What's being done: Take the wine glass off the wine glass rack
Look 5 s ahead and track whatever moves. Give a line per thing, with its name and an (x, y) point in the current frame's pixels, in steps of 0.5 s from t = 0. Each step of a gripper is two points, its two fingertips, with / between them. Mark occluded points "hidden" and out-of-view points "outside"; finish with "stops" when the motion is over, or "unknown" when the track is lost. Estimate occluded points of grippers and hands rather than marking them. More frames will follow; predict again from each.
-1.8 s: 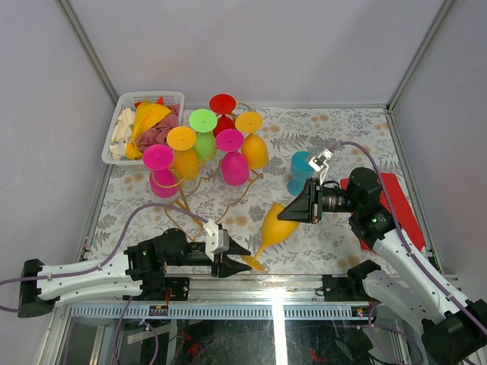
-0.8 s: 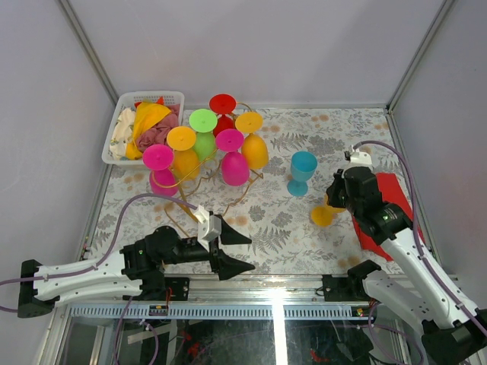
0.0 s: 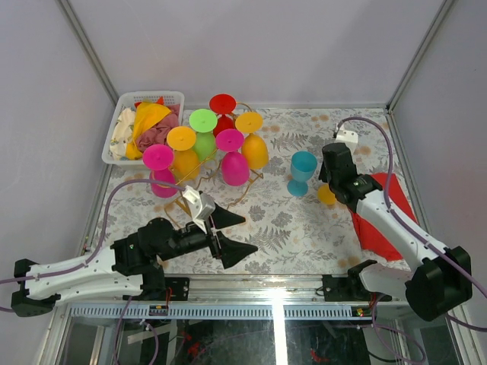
robot's left gripper: (248, 222)/(259, 248) (241, 220)/(255, 244) (240, 219)/(254, 242) (239, 218)/(254, 241) (237, 217)/(252, 240) (237, 217)/(252, 240) (237, 217)/(252, 240) (231, 215)/(245, 237) (223, 215)/(241, 232) stops
robot's right gripper: (328, 168)/(328, 168) (324, 165)/(324, 165) (323, 163)/(323, 164) (321, 162)/(322, 162) (319, 162)/(322, 163) (319, 161)/(322, 162) (318, 161)/(323, 161) (313, 157)/(323, 159) (286, 156)/(292, 159) (253, 160)/(261, 162) (244, 146)/(251, 151)

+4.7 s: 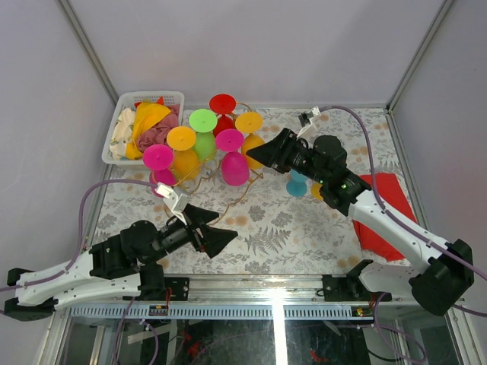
pink wine glass: (232, 157) (229, 155) (231, 159) (230, 159) (229, 157) (231, 154) (235, 155) (241, 167) (248, 180) (250, 196) (254, 207)
robot's left gripper: (222, 216)/(240, 233) (223, 218)/(241, 235) (223, 218)/(240, 234) (223, 218)/(240, 234) (222, 217)/(239, 233) (222, 217)/(239, 233) (222, 218)/(239, 233) (220, 217)/(237, 233) (220, 217)/(233, 232) (233, 218)/(248, 232) (246, 215)/(256, 222)
robot's right gripper: (248, 152)/(256, 155) (240, 142)/(246, 146) (240, 139)/(244, 142) (239, 138)/(241, 140) (240, 138)/(241, 138) (242, 138)/(242, 138) (248, 140)/(248, 140) (250, 146)/(250, 146) (261, 169)/(261, 169) (259, 187)/(259, 187) (263, 200)/(263, 200)

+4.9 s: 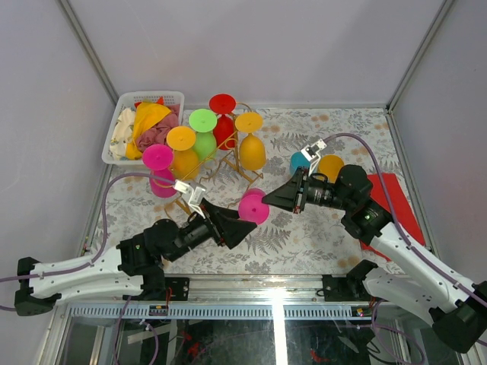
pink wine glass: (253, 207) (256, 209) (254, 208) (256, 208) (255, 205) (254, 207) (255, 206) (250, 203) (262, 224) (269, 239) (266, 237)
robot's left gripper: (245, 215)/(257, 224) (253, 217)/(255, 218) (258, 220)/(259, 220) (255, 217)/(260, 223) (260, 220)/(265, 227) (264, 221)/(267, 225) (266, 223)/(266, 223) (266, 228)/(266, 228) (270, 269)/(270, 269) (262, 279)/(262, 279) (259, 275)/(259, 275)
robot's right gripper: (262, 199)/(262, 199) (265, 204)/(265, 204) (262, 209)/(263, 206) (260, 207)/(260, 207) (262, 205)/(262, 205) (262, 212)/(262, 212) (262, 214)/(262, 213) (266, 205)/(272, 198) (282, 181)/(289, 183) (279, 196)/(280, 193) (271, 217)/(270, 212)

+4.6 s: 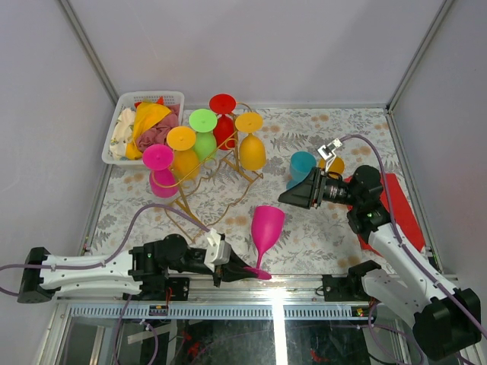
pink wine glass: (266, 237) (266, 237) (265, 237) (265, 236) (265, 235) (275, 227) (292, 215) (310, 206) (319, 204) (328, 202) (330, 202)
robot's left gripper: (260, 277)/(260, 277) (259, 276)/(259, 276) (253, 276)/(253, 276) (252, 273)/(252, 273) (251, 266)/(251, 271) (248, 245)/(254, 272) (250, 239)/(258, 269) (240, 228)/(251, 254) (243, 229)/(256, 253) stops
robot's right gripper: (279, 199)/(280, 196) (269, 219)/(268, 214) (268, 216)/(267, 215) (269, 216)/(267, 212) (270, 217)/(270, 217) (269, 214)/(269, 214) (275, 204)/(275, 204) (308, 194)/(308, 194) (322, 190)/(322, 190) stops

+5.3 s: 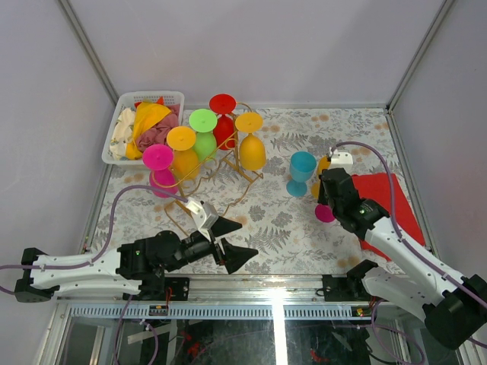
yellow wine glass: (251, 141) (251, 141) (251, 141) (251, 141) (251, 141) (251, 141) (253, 137) (256, 132) (253, 136) (251, 141) (253, 137)
robot's left gripper: (244, 227)/(259, 250) (244, 227)/(259, 250) (243, 226)/(257, 250) (239, 223)/(255, 242) (241, 221)/(262, 237) (232, 219)/(252, 233) (231, 219)/(252, 233) stops
robot's right gripper: (321, 188)/(324, 188) (319, 184)/(330, 185) (316, 182)/(330, 183) (281, 158)/(294, 159) (266, 131)/(276, 135) (258, 118)/(265, 122) (257, 119)/(259, 120) (260, 117)/(260, 117) (258, 118)/(259, 119) (254, 116)/(256, 118) (255, 115)/(255, 115)

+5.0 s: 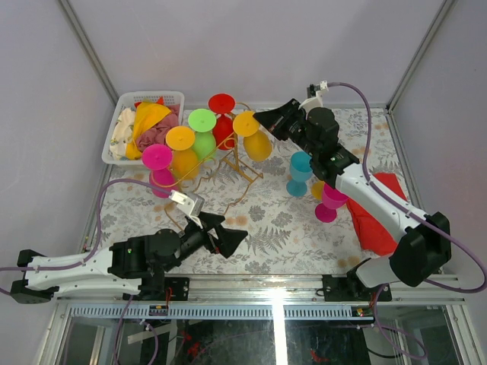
yellow wine glass: (253, 137) (254, 133) (256, 131) (259, 131) (265, 134) (264, 133) (266, 139) (263, 153) (266, 184) (266, 207) (263, 218)
red wine glass: (224, 122) (224, 122) (224, 122) (229, 122) stops
robot's left gripper: (228, 220)/(248, 233) (228, 220)/(249, 233) (222, 216)/(241, 228) (223, 217)/(241, 229) (225, 218)/(242, 231) (226, 220)/(243, 233) (225, 220)/(242, 232) (226, 220)/(242, 232) (232, 222)/(247, 238) (238, 224)/(249, 242) (252, 230)/(267, 248)
robot's right gripper: (255, 115)/(255, 115) (258, 112)/(258, 112) (258, 110)/(258, 110) (262, 111)/(262, 111) (267, 115)/(267, 115) (268, 113)/(268, 113) (271, 120)/(271, 120) (272, 128)/(272, 128) (271, 167)/(271, 167) (269, 200)/(269, 200) (264, 210)/(264, 210)

